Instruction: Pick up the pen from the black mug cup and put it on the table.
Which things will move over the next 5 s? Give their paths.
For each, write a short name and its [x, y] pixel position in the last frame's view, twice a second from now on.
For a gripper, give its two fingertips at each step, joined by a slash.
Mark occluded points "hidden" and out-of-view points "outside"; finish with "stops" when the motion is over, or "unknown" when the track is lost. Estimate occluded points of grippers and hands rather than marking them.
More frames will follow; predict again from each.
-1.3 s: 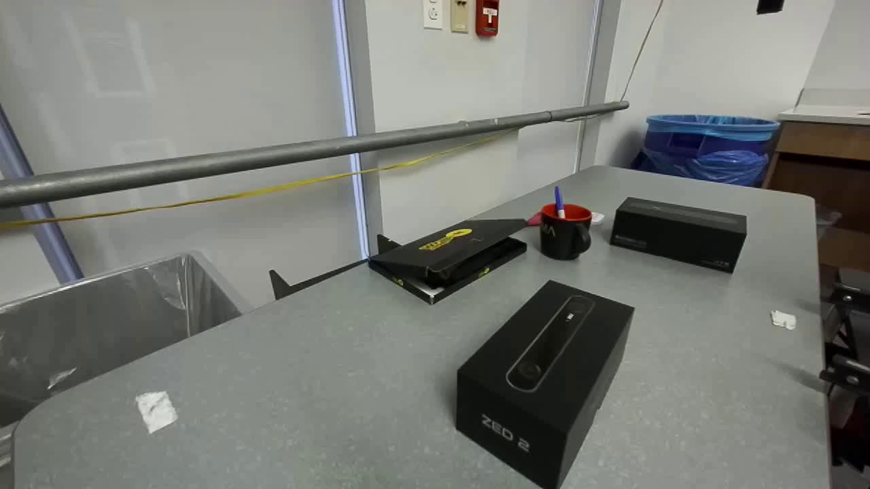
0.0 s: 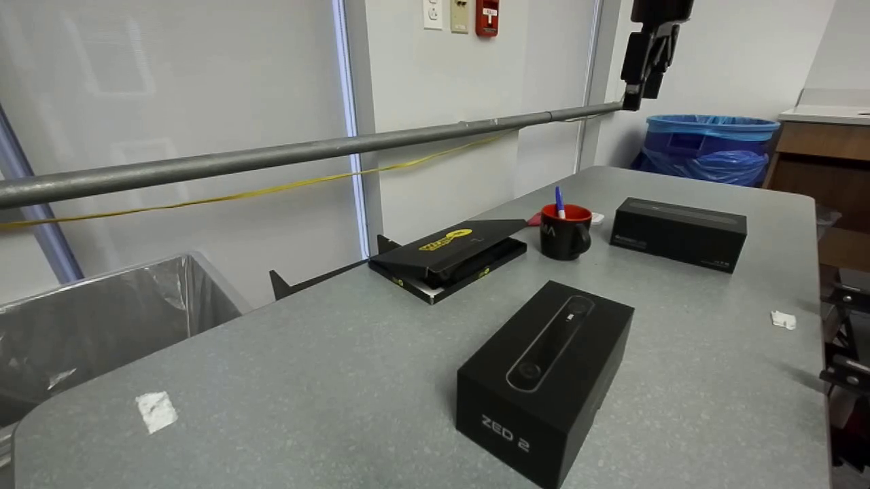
white pen with blue cap: [563, 217] [563, 217] [563, 217] [563, 217] [563, 217] [563, 217] [565, 219] [567, 221] [571, 199] [607, 210] [643, 282]
gripper: [649, 97]/[631, 108] [646, 95]/[626, 106] [598, 149]/[564, 159] [576, 168]/[539, 177] [587, 172]/[550, 182] [587, 182]/[549, 192] [580, 194]/[550, 202] [566, 198]/[558, 200] [558, 176]/[552, 177] [589, 154]/[583, 156] [613, 253]/[609, 257]

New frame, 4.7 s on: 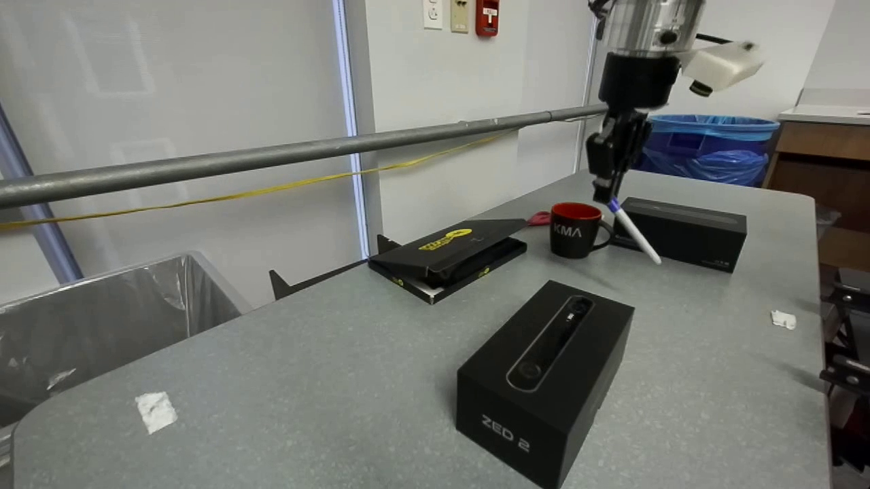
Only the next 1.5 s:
white pen with blue cap: [633, 231] [638, 300] [625, 308] [624, 306]
gripper: [606, 197]/[601, 200] [603, 276]/[599, 281] [592, 273]/[578, 292] [593, 257]/[566, 293]

